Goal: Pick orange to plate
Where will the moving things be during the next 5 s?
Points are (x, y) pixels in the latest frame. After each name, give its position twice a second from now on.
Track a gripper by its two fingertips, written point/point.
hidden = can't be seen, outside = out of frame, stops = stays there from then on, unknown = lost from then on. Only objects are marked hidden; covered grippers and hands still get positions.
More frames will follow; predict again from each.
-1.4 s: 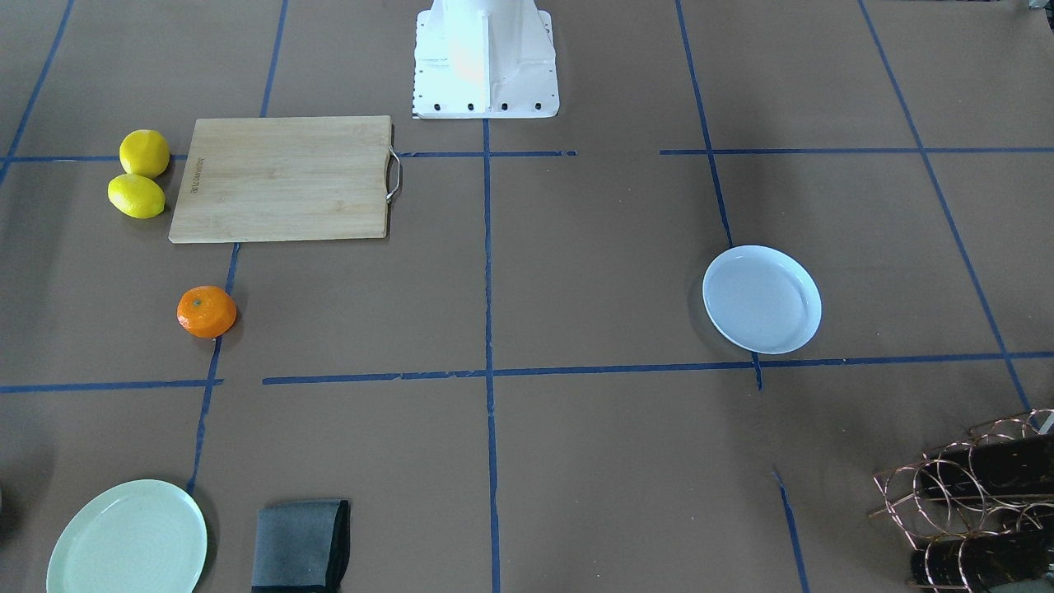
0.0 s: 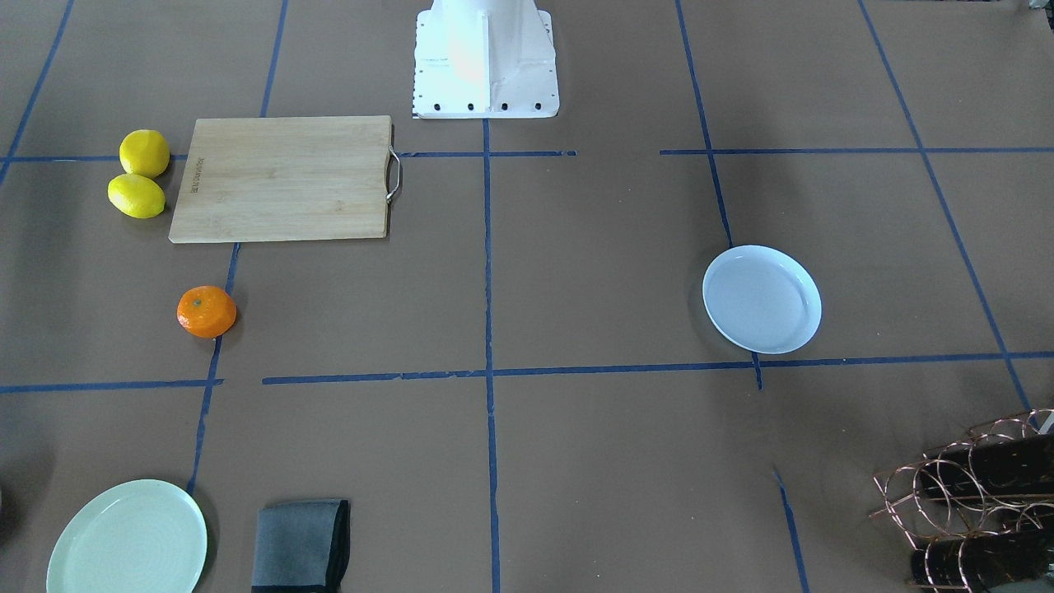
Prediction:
pale blue plate: (762, 298) (762, 298) (762, 298) (762, 298) (762, 298) (762, 298) (761, 298) (758, 299) (740, 301) (643, 321) (563, 331)
robot's left gripper: outside outside outside outside/(1029, 235) (974, 264)/(925, 258) (861, 282)/(835, 283) (824, 297)/(802, 299) (811, 301)/(807, 302) (796, 297)/(795, 297) (720, 321)/(719, 321) (591, 316)/(590, 316)

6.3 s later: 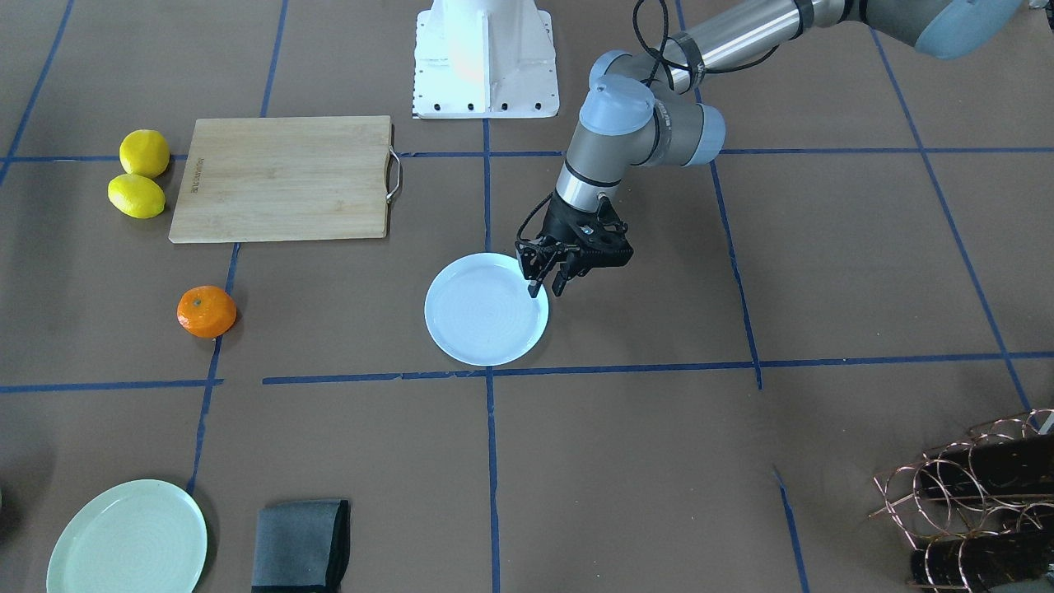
orange: (208, 311) (208, 311) (208, 311) (208, 311) (208, 311) (208, 311) (208, 311) (208, 311) (208, 311) (208, 311) (242, 307)
robot's left gripper: (552, 294)/(533, 294) (606, 286)/(551, 286) (751, 279)/(685, 274) (941, 250)/(876, 252) outside/(1051, 220) outside stops
robot's right gripper: outside outside outside outside outside (109, 278)/(32, 310) (208, 290)/(136, 312) (230, 304)/(164, 324) (228, 305)/(163, 323) (237, 302)/(175, 320) (241, 305)/(181, 322)

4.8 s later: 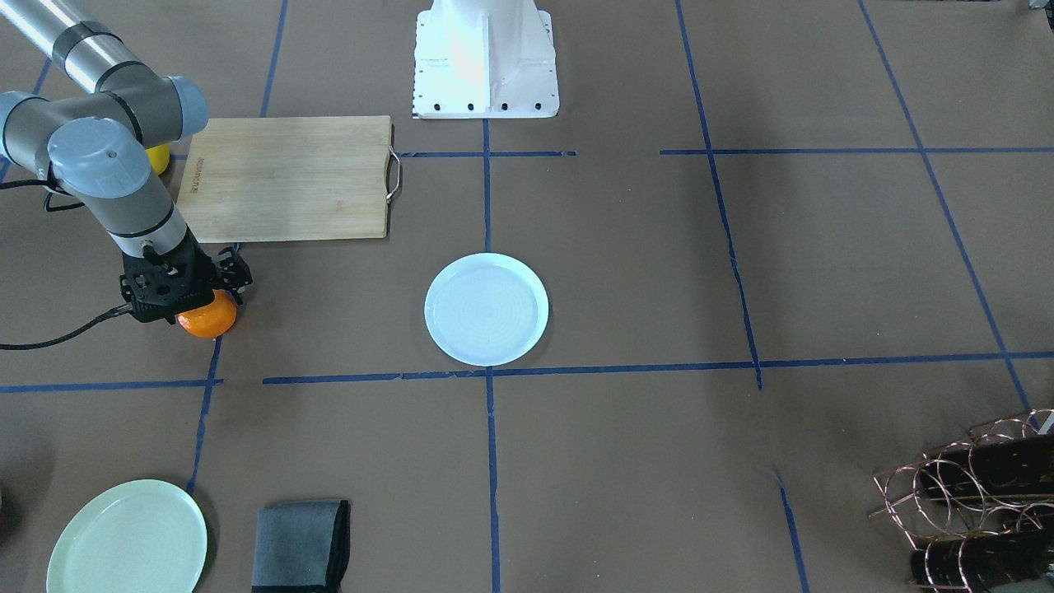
orange: (208, 311) (287, 301) (366, 292) (446, 282) (461, 291) (475, 300) (486, 306) stops
robot's right gripper: (238, 304)/(177, 321) (252, 306)/(203, 322) (345, 299)/(295, 313) (470, 278)/(420, 289) (517, 295)/(470, 302) (508, 307)/(462, 311) (509, 305)/(461, 310) (520, 301)/(462, 308) (466, 317)/(396, 330) (238, 332)/(153, 361) (2, 332)/outside

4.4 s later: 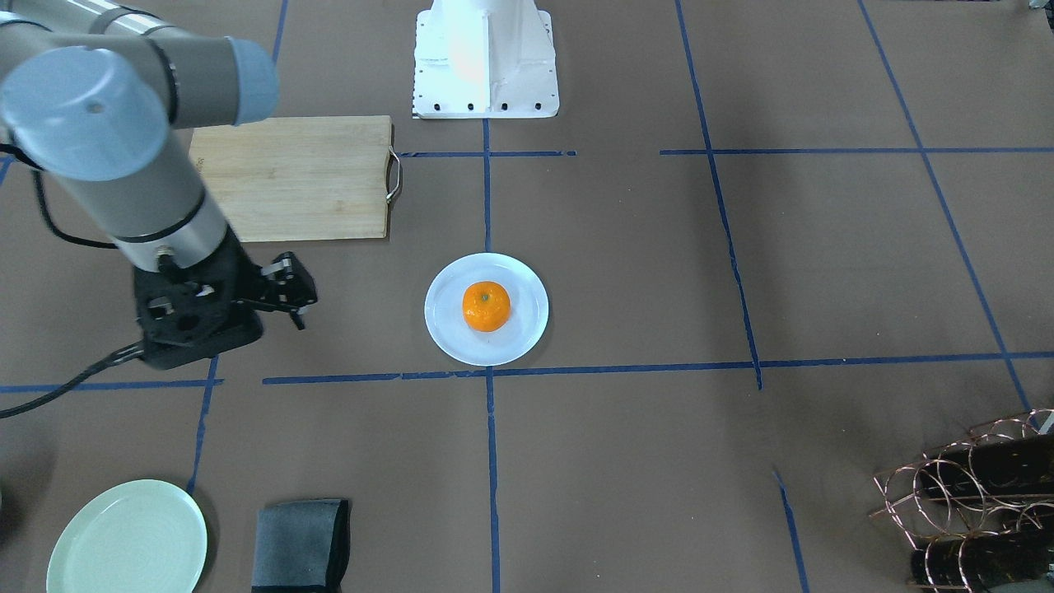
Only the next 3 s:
robot's right gripper: (304, 325)/(223, 350) (54, 340)/outside outside outside stops

